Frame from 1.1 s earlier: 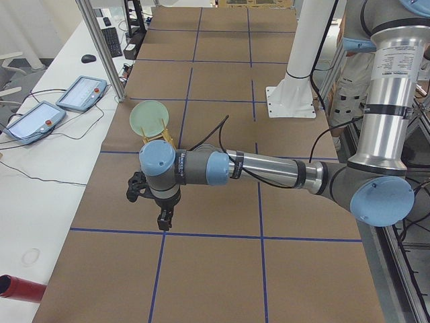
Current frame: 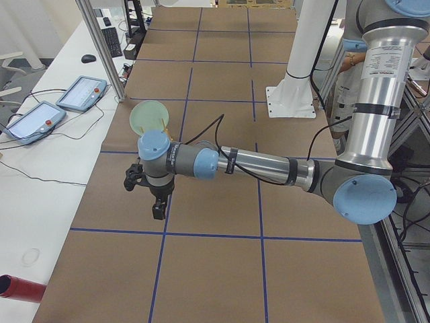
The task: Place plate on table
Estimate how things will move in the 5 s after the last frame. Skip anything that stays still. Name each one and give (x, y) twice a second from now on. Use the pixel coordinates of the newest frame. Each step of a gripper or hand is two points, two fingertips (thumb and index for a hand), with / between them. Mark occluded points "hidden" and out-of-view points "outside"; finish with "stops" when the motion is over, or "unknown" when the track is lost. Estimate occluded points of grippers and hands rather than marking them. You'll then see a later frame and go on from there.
pale green plate: (149, 118) (149, 118) (149, 118) (149, 118) (148, 117) (148, 117) (171, 112) (193, 107) (216, 102) (220, 111) (224, 120)
black robot gripper: (158, 219)/(161, 215) (146, 148)/(150, 145) (141, 115)/(145, 112) (141, 111)/(146, 108) (143, 111)/(147, 108) (145, 110)/(149, 108) (165, 103)/(169, 101) (185, 96)/(189, 93) (206, 89)/(209, 86) (205, 93)/(208, 90) (204, 98)/(208, 93)

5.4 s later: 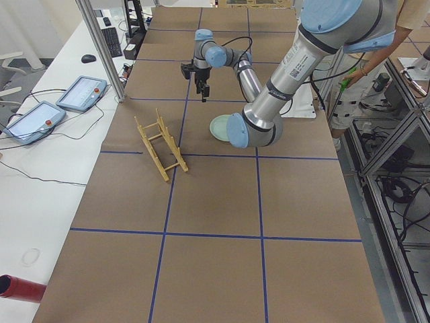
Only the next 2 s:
black robot gripper: (204, 102)/(207, 96) (173, 132)/(173, 127) (145, 162)/(142, 159) (155, 205)/(156, 201) (163, 242)/(167, 237)
human hand: (343, 81)/(346, 87) (338, 59)/(337, 63) (334, 42)/(329, 44) (343, 69)/(340, 73) (350, 93)/(349, 99)

